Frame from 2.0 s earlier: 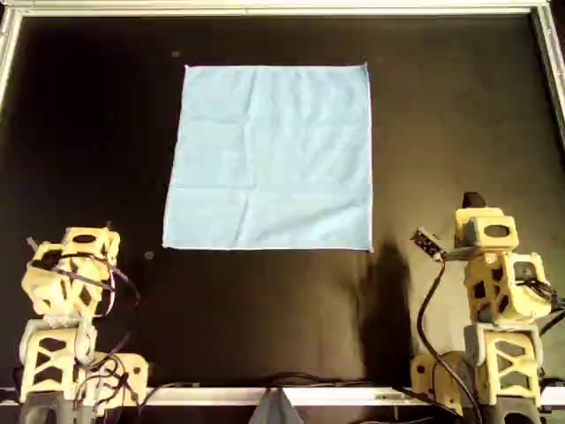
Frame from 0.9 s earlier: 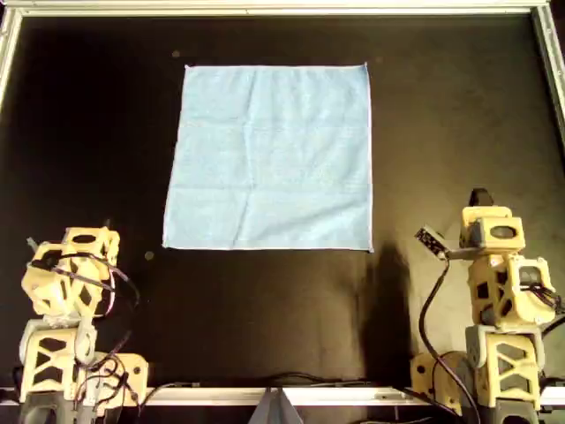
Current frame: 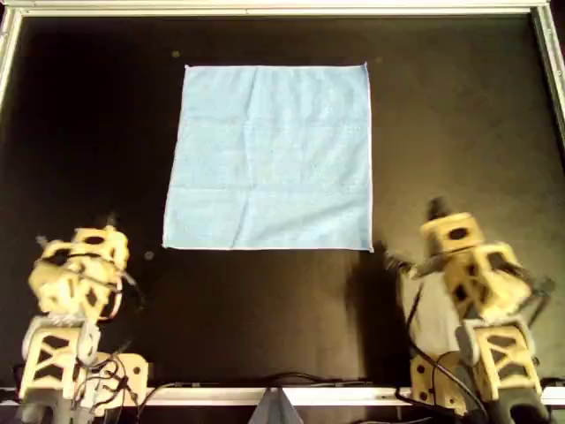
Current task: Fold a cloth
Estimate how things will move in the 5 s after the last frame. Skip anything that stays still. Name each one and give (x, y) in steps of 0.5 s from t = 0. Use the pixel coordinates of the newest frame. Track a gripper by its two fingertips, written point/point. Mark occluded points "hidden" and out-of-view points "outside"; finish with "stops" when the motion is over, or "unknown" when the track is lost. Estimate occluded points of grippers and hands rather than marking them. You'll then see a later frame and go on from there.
left gripper: (113, 214)/(118, 230) (147, 251)/(141, 267) (163, 249)/(157, 265) (176, 245)/(170, 261) (181, 231)/(174, 248) (186, 218)/(178, 237) (186, 219)/(178, 237) (184, 226)/(179, 237) (183, 235)/(179, 238) (179, 235)/(177, 238) (165, 237)/(163, 239)
right gripper: (438, 199)/(433, 208) (407, 237)/(403, 256) (390, 248)/(391, 263) (374, 254)/(379, 266) (362, 241)/(369, 252) (357, 227)/(364, 240) (357, 225)/(364, 238) (358, 228)/(363, 238) (360, 236)/(363, 238) (363, 240)/(365, 243) (369, 244)/(371, 246)

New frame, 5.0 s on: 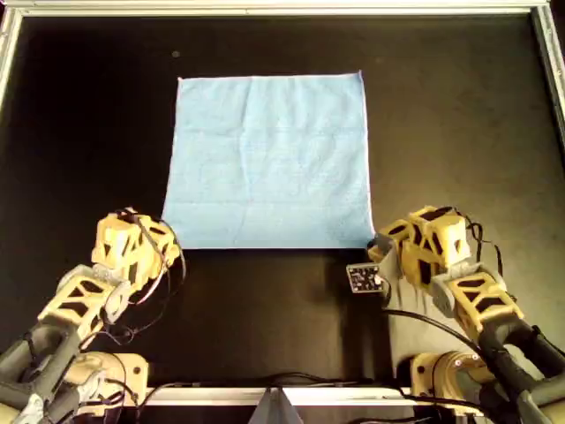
light blue cloth: (269, 165) (271, 149) (269, 139) (271, 132) (272, 126) stops
left gripper: (165, 237)/(163, 239) (189, 193)/(186, 196) (181, 146)/(179, 148) (188, 124)/(186, 127) (193, 109)/(191, 112) (195, 102)/(193, 107) (196, 97)/(193, 106) (191, 88)/(189, 102) (117, 102)/(122, 132) (69, 188)/(79, 210) (105, 202)/(109, 219)
right gripper: (369, 244)/(371, 246) (367, 187)/(369, 191) (353, 139)/(355, 142) (349, 115)/(350, 118) (355, 99)/(357, 103) (361, 93)/(363, 99) (362, 89)/(364, 98) (368, 74)/(369, 88) (438, 41)/(436, 65) (497, 188)/(480, 205) (479, 188)/(468, 202)

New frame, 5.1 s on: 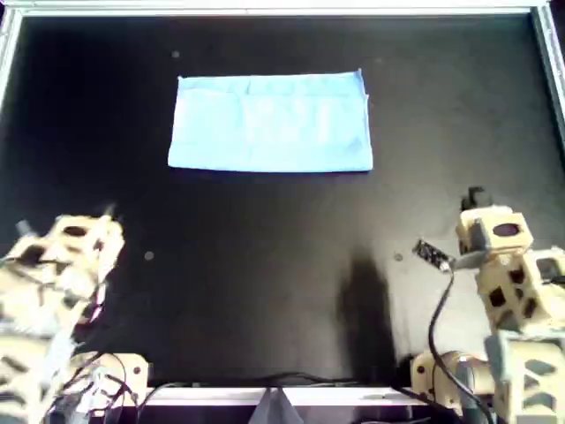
left gripper: (112, 205)/(115, 221) (131, 208)/(135, 222) (136, 211)/(139, 225) (142, 223)/(142, 240) (153, 219)/(150, 237) (164, 200)/(161, 216) (169, 179)/(166, 196) (174, 158)/(172, 177) (177, 147)/(175, 165) (177, 153)/(175, 165) (177, 163)/(175, 165)
right gripper: (476, 188)/(466, 201) (457, 198)/(448, 208) (435, 205)/(429, 216) (414, 215)/(412, 230) (397, 210)/(397, 227) (378, 195)/(380, 210) (370, 183)/(374, 196) (363, 170)/(367, 182) (358, 159)/(363, 171) (358, 157)/(362, 166) (358, 164)/(361, 167)

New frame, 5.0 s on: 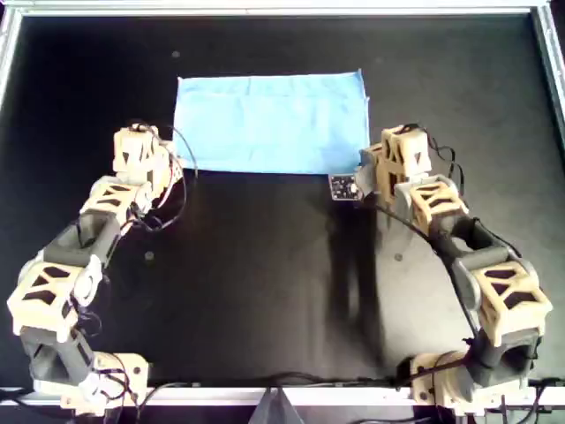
light blue cloth: (271, 125) (269, 130) (266, 136) (272, 155) (272, 177) (284, 192) stops
left gripper: (177, 163)/(175, 165) (175, 171)/(172, 174) (172, 179)/(169, 182) (170, 193)/(168, 195) (169, 217)/(166, 220) (163, 227)/(161, 242) (163, 227)/(161, 242) (152, 219)/(152, 234) (140, 211)/(142, 226) (133, 206)/(137, 221) (136, 210)/(139, 225)
right gripper: (358, 164)/(361, 167) (360, 166)/(362, 169) (362, 168)/(364, 170) (365, 192)/(367, 194) (372, 217)/(373, 220) (380, 232)/(382, 237) (380, 227)/(382, 237) (392, 219)/(391, 229) (404, 211)/(401, 222) (406, 210)/(403, 223) (394, 222)/(395, 238)

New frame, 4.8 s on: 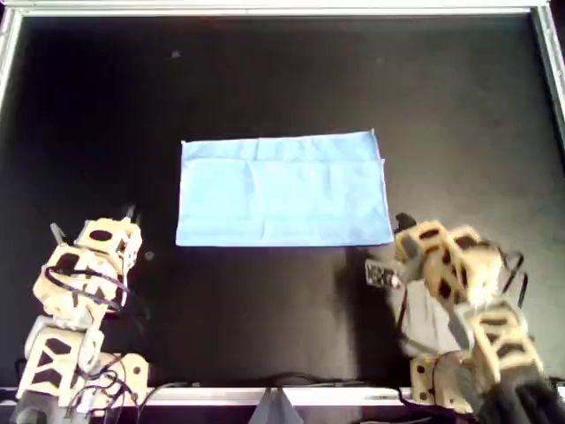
light blue cloth: (284, 192) (284, 192) (284, 192) (284, 192) (283, 192) (281, 190) (271, 189) (253, 188) (244, 188) (234, 188) (229, 190)
left gripper: (133, 206)/(137, 221) (139, 216)/(142, 231) stops
right gripper: (399, 216)/(399, 232) (387, 231)/(388, 247) (384, 229)/(386, 241) (382, 227)/(384, 234) (380, 224)/(381, 228) (378, 211)/(380, 215) (349, 196)/(351, 200) (287, 188)/(288, 192) (240, 194)/(241, 197) (193, 199)/(194, 202) (182, 206)/(184, 209)

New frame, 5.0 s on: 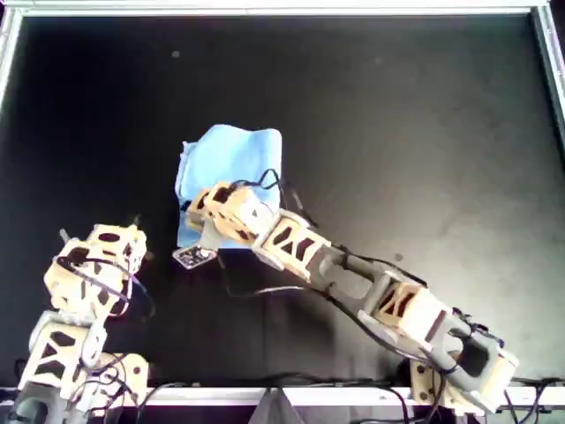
left gripper: (139, 216)/(142, 231) (139, 216)/(142, 231) (139, 216)/(142, 231) (139, 216)/(142, 231) (139, 216)/(142, 231) (128, 214)/(131, 228) (118, 212)/(122, 226) stops
right gripper: (182, 206)/(184, 209) (186, 198)/(188, 211) (285, 191)/(284, 201) (383, 184)/(381, 192) (481, 178)/(477, 182) (481, 186)/(477, 190) (482, 194)/(478, 197) (479, 196)/(475, 199) (480, 196)/(476, 199) (483, 197)/(479, 199) (486, 197)/(481, 200)

